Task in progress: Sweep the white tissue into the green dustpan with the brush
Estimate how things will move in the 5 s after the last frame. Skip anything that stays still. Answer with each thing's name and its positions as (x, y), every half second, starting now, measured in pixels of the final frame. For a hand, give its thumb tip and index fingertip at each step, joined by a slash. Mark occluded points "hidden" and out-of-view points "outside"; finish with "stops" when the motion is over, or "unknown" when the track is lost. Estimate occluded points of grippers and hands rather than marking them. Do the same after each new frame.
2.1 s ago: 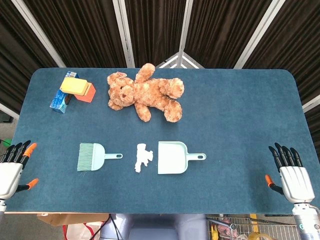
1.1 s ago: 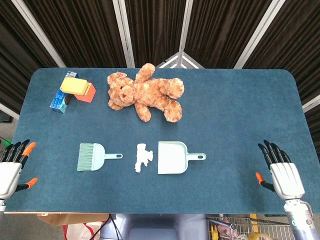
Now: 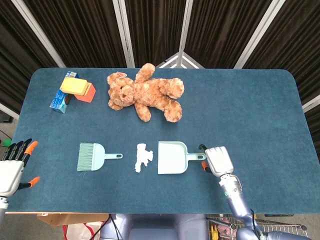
green hand brush: (95, 157) (95, 157) (95, 157) (95, 157) (95, 157) (95, 157) (95, 157) (95, 157) (96, 157) (101, 154) (112, 153)
green dustpan: (176, 157) (176, 157) (176, 157) (175, 157) (176, 156) (178, 155) (179, 154) (180, 154) (181, 154) (182, 155) (184, 153)
left robot hand: (39, 178)/(37, 142) (39, 178)/(37, 142) (39, 178)/(38, 142) (46, 173)/(47, 137) (69, 163)/(72, 136) (96, 162)/(100, 144) (107, 164)/(111, 149) (108, 164)/(113, 149) (109, 163)/(113, 149) (114, 160)/(116, 150) (122, 156)/(124, 148)
right robot hand: (203, 162)/(200, 148) (199, 164)/(197, 151) (197, 162)/(195, 151) (196, 162)/(195, 152) (196, 161)/(195, 152) (198, 159)/(197, 150) (199, 158)/(198, 150) (200, 158)/(199, 150) (201, 158)/(200, 149) (203, 157)/(201, 149) (205, 155)/(202, 145)

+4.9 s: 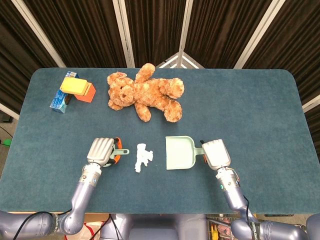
green hand brush: (107, 152) (127, 156) (138, 158) (147, 158) (161, 156) (155, 150) (150, 147) (166, 150) (165, 143) (143, 129) (137, 138)
green dustpan: (183, 152) (185, 155) (186, 155) (185, 157) (185, 158) (184, 159) (183, 160) (184, 160) (185, 160) (183, 160) (182, 163)
white tissue: (143, 157) (143, 157) (143, 157) hidden hidden hidden (163, 159) (175, 160) (180, 160) (178, 160) (177, 163)
left robot hand: (118, 155)/(120, 148) (137, 159)/(137, 151) (147, 162)/(149, 154) (157, 162)/(158, 154) (172, 160)/(173, 152) (162, 155)/(164, 147) (155, 152)/(157, 144) (170, 157)/(172, 148) (167, 152)/(169, 143) (144, 140)/(146, 130) (137, 147)/(138, 138)
right robot hand: (205, 155)/(202, 145) (205, 155)/(202, 145) (206, 155)/(203, 145) (205, 158)/(201, 147) (205, 158)/(201, 147) (203, 159)/(200, 148) (202, 160)/(199, 149) (203, 160)/(200, 149) (204, 160)/(201, 148) (202, 161)/(199, 149) (201, 164)/(198, 152)

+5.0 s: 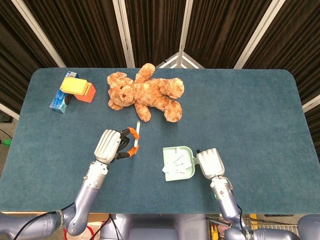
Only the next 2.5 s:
green hand brush: (137, 138) (130, 131) (114, 140) (99, 145) (102, 154) (102, 154)
left robot hand: (137, 147)/(138, 138) (130, 141)/(131, 132) (117, 143)/(119, 134) (103, 149)/(113, 124) (87, 157)/(96, 122) (55, 179)/(56, 144)
right robot hand: (201, 164)/(198, 152) (204, 161)/(194, 138) (214, 158)/(206, 133) (222, 157)/(214, 130) (230, 152)/(225, 127) (256, 171)/(255, 144)

